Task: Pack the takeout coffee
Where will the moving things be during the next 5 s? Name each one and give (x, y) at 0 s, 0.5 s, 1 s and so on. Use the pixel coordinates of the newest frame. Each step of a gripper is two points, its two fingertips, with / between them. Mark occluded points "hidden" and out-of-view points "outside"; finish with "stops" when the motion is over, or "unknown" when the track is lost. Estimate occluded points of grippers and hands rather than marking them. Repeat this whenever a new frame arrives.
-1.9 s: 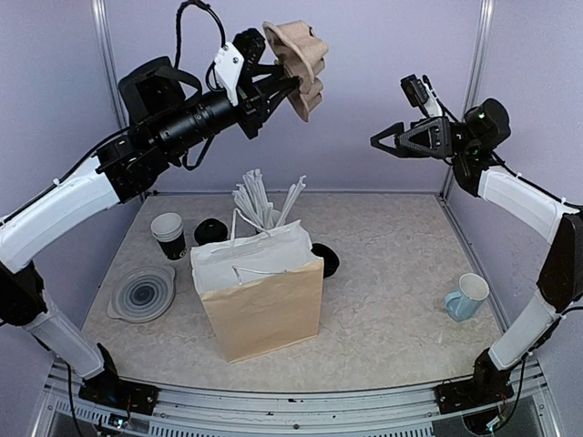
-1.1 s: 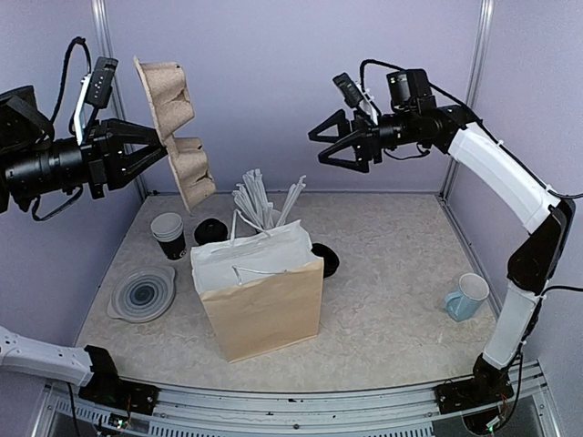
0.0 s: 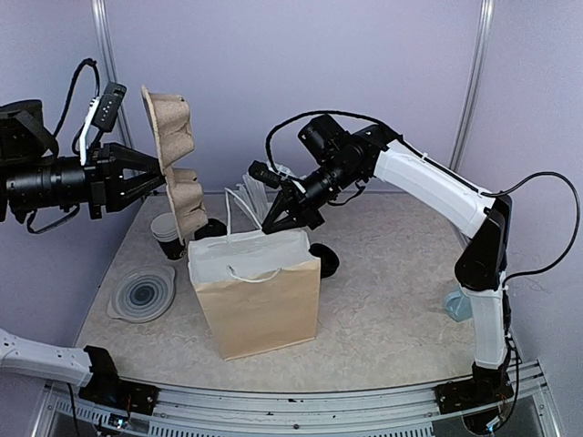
brown paper bag: (258, 291) (260, 293) (262, 295) (261, 296) (262, 298) (262, 301) (261, 305) (260, 308) (260, 308) (262, 304) (262, 303)
cardboard cup carrier: (176, 163) (229, 195) (255, 227) (257, 255) (258, 276) (263, 285) (266, 289) (264, 293) hidden hidden hidden
robot's left gripper: (167, 167)/(170, 173) (224, 200)/(229, 207) (241, 230)/(245, 239) (247, 265)/(250, 275) (249, 277)/(254, 286) (253, 288)/(258, 297) (257, 296)/(263, 304) (254, 304)/(261, 311) (255, 307)/(264, 317) (265, 271)/(282, 288) (268, 206)/(288, 220)
robot's right gripper: (265, 232)/(265, 232) (273, 236)/(273, 236) (275, 238)/(275, 238) (275, 240)/(275, 240) (279, 243)/(279, 243) (280, 236)/(279, 231) (304, 205)/(302, 201) (309, 208)/(307, 204) (309, 211)/(307, 207) (311, 210)/(309, 204) (320, 211)/(316, 203)

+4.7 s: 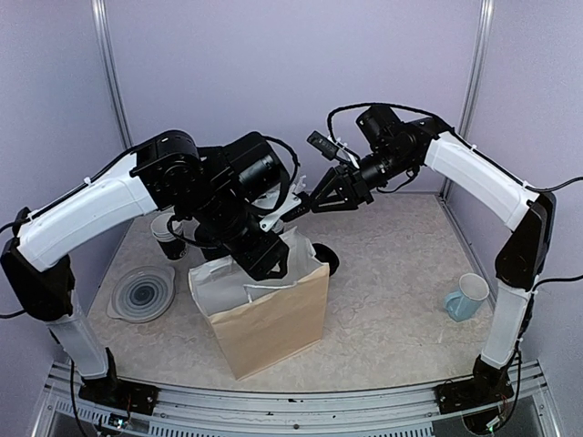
brown paper bag: (262, 303) (262, 303) (263, 303) (269, 305) (283, 342) (292, 376) (287, 337) (284, 309) (287, 313) (287, 303) (292, 284)
cardboard cup carrier: hidden hidden hidden (271, 328) (283, 346) (293, 365) hidden hidden hidden hidden hidden
robot's left gripper: (266, 259)/(284, 275) (226, 186)/(250, 199) (220, 216)/(240, 230) (273, 220)/(273, 220) (292, 270)/(293, 270) (305, 312)/(305, 313) (291, 246)/(291, 246) (281, 215)/(282, 216) (279, 213)/(279, 213) (279, 200)/(279, 200) (278, 145)/(278, 145)
robot's right gripper: (313, 209)/(310, 203) (331, 215)/(325, 203) (344, 222)/(338, 208) (347, 226)/(343, 213) (344, 229)/(341, 218) (344, 230)/(340, 219) (345, 230)/(340, 218) (361, 251)/(332, 216) (311, 306)/(295, 285) (297, 280)/(297, 280) (302, 215)/(302, 215)

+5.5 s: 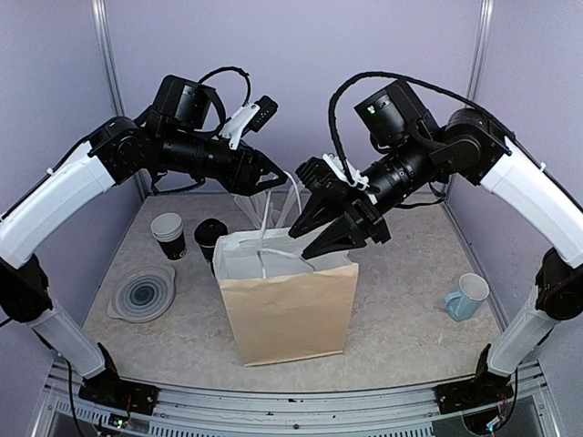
brown paper bag: (287, 295) (286, 272) (286, 272) (288, 270) (300, 249) (296, 238) (301, 255) (309, 280) (313, 282) (316, 283) (318, 283)
robot's left gripper: (271, 169)/(285, 178) (254, 168)/(276, 187) (261, 178)/(282, 201) (293, 182)/(293, 183) (297, 133)/(298, 133) (299, 135)/(299, 135) (300, 142)/(300, 142) (295, 156)/(312, 178) (264, 172)/(286, 207) (212, 184)/(244, 206) (202, 197)/(232, 209)
robot's right gripper: (304, 253)/(293, 234) (339, 233)/(320, 201) (325, 265)/(308, 235) (290, 246)/(290, 245) (303, 183)/(303, 182) (305, 196)/(305, 195) (309, 201)/(309, 200) (320, 238)/(309, 210) (366, 219)/(354, 184) (341, 232)/(335, 209) (336, 234)/(330, 217)

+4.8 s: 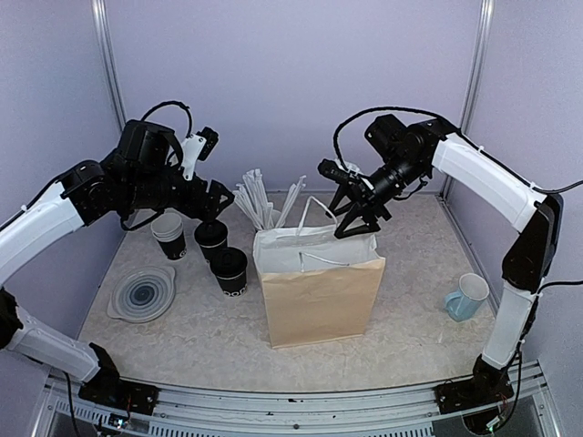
brown paper bag: (318, 284) (317, 282) (318, 279) (322, 274) (322, 274) (323, 275) (326, 278) (330, 284) (331, 287) (328, 291) (325, 294)
cardboard cup carrier: hidden hidden hidden hidden hidden hidden hidden (318, 297) (318, 299) (318, 304) (318, 309)
black lidded coffee cup: (230, 271) (230, 271) (230, 271) (230, 271) (230, 271) (233, 265) (244, 234) (279, 207) (316, 250) hidden hidden
robot's left gripper: (202, 185)/(232, 199) (205, 220)/(234, 233) (205, 248)/(233, 262) (211, 249)/(239, 263) (214, 254)/(240, 266) (217, 256)/(240, 266) (221, 219)/(247, 231) (238, 179)/(263, 203) (295, 243)/(319, 278) (297, 258)/(313, 296) (306, 274)/(314, 312)
robot's right gripper: (337, 235)/(329, 216) (331, 223)/(330, 222) (338, 224)/(338, 224) (340, 226)/(339, 226) (339, 227)/(339, 227) (339, 227)/(339, 227) (344, 233)/(344, 233) (350, 242)/(350, 241) (352, 244)/(352, 244) (354, 249)/(353, 248) (355, 255)/(355, 255)

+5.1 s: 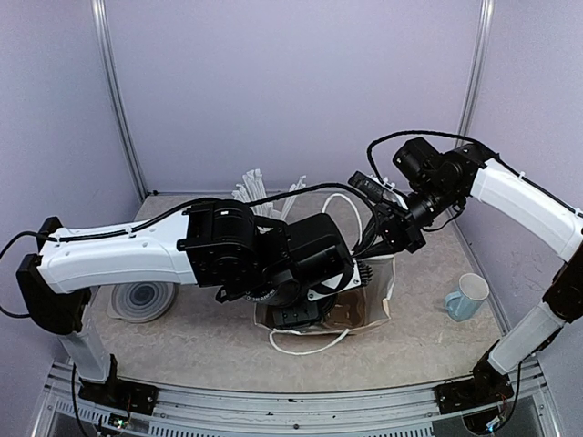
brown paper bag: (324, 295) (320, 309) (317, 335) (313, 355) (310, 359) (308, 360) (308, 356) stops
cardboard cup carrier: (318, 310) (316, 324) (315, 331) (314, 342) (311, 346) (310, 346) (310, 345) (310, 346) (310, 348) (310, 353) (309, 360)
robot's left gripper: (307, 276)/(315, 314) (300, 289)/(303, 327) (296, 309)/(297, 348) (285, 334)/(286, 373) (282, 338)/(283, 375) (279, 333)/(279, 369) (283, 328)/(282, 363) (285, 325)/(284, 359) (285, 325)/(284, 359) (282, 332)/(281, 368) (283, 332)/(283, 369)
robot's right gripper: (356, 255)/(355, 255) (349, 271)/(349, 270) (361, 226)/(350, 213) (325, 254)/(323, 249) (307, 284)/(307, 278) (301, 301)/(301, 295) (298, 309)/(297, 303) (298, 309)/(297, 304) (298, 311)/(297, 305) (297, 329)/(295, 324) (297, 336)/(294, 330)

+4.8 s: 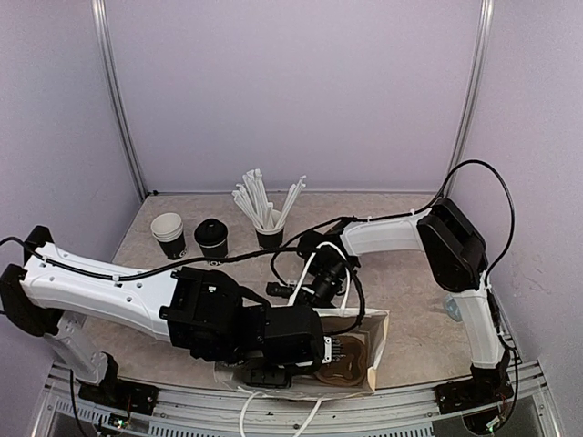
brown paper bag: (304, 352) (302, 366) (286, 369) (283, 365) (284, 357) (296, 334) (304, 319) (305, 315) (304, 299) (298, 288) (296, 286)
cardboard cup carrier: (310, 360) (306, 361) (297, 358) (294, 354) (293, 351) (298, 347) (303, 340) (303, 338) (299, 330) hidden hidden
robot's left gripper: (284, 334)/(284, 371) (281, 338)/(280, 375) (269, 339)/(268, 374) (267, 331)/(268, 365) (267, 331)/(268, 365) (274, 329)/(280, 364) (280, 323)/(289, 355) (277, 315)/(291, 356) (278, 292)/(298, 333) (278, 281)/(302, 318) (275, 288)/(298, 322)
robot's right gripper: (298, 338)/(295, 332) (298, 329)/(295, 322) (302, 304)/(301, 298) (295, 322)/(294, 316) (296, 326)/(295, 319) (323, 278)/(324, 270) (340, 284)/(341, 276) (346, 259)/(347, 250) (347, 255)/(348, 245) (351, 240)/(350, 229) (353, 196)/(349, 182)

